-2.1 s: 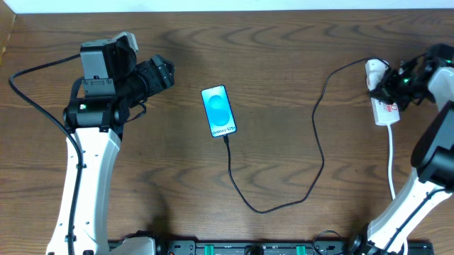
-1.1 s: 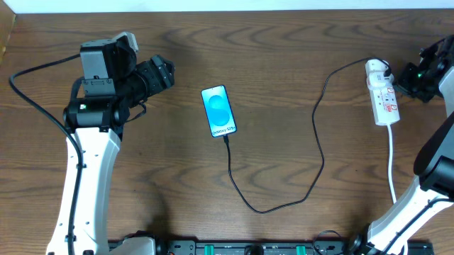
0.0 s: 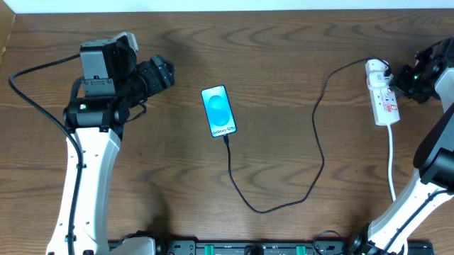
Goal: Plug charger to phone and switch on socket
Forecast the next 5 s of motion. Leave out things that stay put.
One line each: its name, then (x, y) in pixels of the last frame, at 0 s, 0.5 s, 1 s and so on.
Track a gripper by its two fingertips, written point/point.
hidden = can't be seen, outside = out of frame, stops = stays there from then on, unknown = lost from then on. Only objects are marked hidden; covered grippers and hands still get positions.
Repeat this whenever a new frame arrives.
robot's right gripper: (392, 87)/(392, 87) (391, 87)/(391, 87) (391, 88)/(391, 88) (389, 91)/(389, 91) (395, 89)/(395, 89) (423, 61)/(433, 65) (378, 116)/(424, 122) (380, 119)/(426, 124) (380, 119)/(426, 124) (384, 118)/(432, 124) (367, 107)/(422, 92)

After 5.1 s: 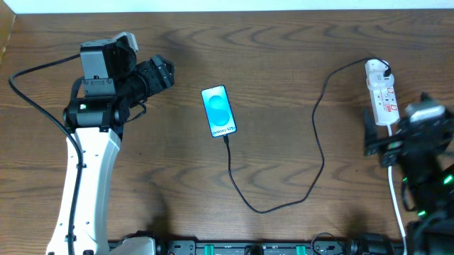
robot's left gripper: (147, 74)/(172, 64) (147, 74)/(172, 64) (147, 74)/(172, 64) (147, 74)/(172, 64) (147, 74)/(172, 64) (137, 81)/(164, 71) (114, 109)/(147, 105) (122, 135)/(155, 134) (125, 145)/(156, 143) stops
robot's right gripper: (363, 113)/(417, 98) (334, 141)/(376, 128) (325, 150)/(364, 136) stops

